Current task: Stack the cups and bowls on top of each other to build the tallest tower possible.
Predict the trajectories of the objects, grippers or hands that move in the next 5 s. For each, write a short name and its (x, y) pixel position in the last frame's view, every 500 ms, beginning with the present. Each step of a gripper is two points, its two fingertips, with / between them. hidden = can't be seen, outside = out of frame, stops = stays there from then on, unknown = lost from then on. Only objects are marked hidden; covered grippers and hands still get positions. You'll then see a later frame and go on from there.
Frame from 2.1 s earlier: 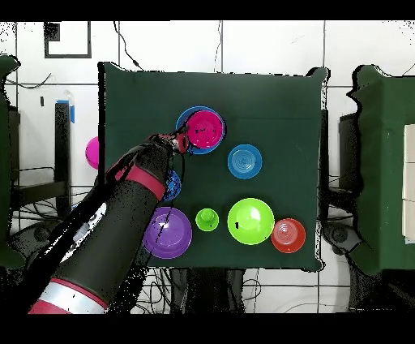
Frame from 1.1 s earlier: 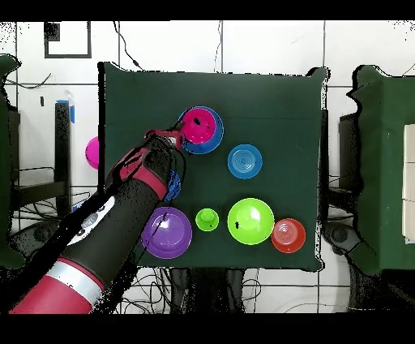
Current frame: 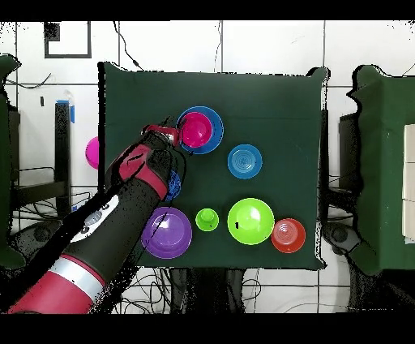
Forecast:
gripper: (173, 116)/(185, 118) (172, 113)/(183, 115) (161, 98)/(174, 101) (167, 91)/(181, 94) (179, 92)/(194, 95) (182, 95)/(197, 98) (186, 99)/(201, 102) (188, 107)/(203, 109) (186, 113)/(200, 113) (192, 114)/(192, 114) (192, 115)/(192, 115)

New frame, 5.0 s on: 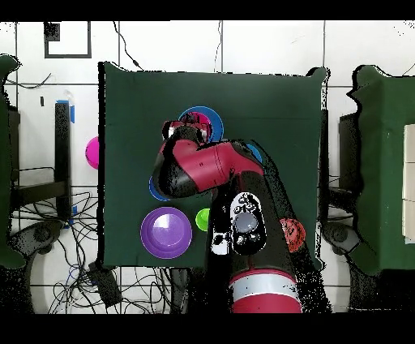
gripper: (192, 115)/(192, 115) (186, 117)/(186, 117) (179, 121)/(179, 121) (171, 121)/(171, 121) (185, 123)/(185, 123) (197, 135)/(197, 135) (195, 142)/(195, 142) (200, 142)/(200, 142) (213, 136)/(213, 136) (221, 127)/(221, 127) (216, 118)/(216, 118)

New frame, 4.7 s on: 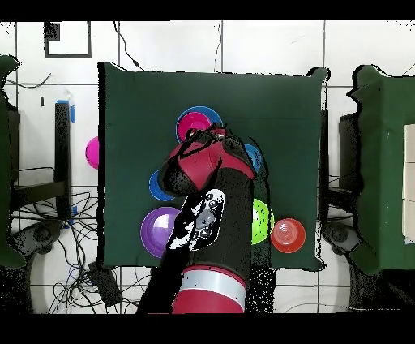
gripper: (220, 122)/(220, 122) (212, 117)/(212, 117) (199, 119)/(199, 119) (203, 121)/(203, 121) (210, 121)/(210, 121) (210, 121)/(210, 121) (209, 122)/(209, 122) (206, 123)/(206, 123) (204, 121)/(204, 121) (209, 123)/(209, 123) (211, 128)/(213, 129)

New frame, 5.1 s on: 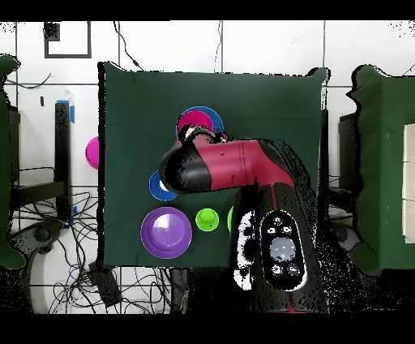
gripper: (209, 127)/(215, 129) (195, 115)/(210, 120) (176, 118)/(191, 122) (176, 144)/(191, 149) (175, 155)/(191, 159) stops

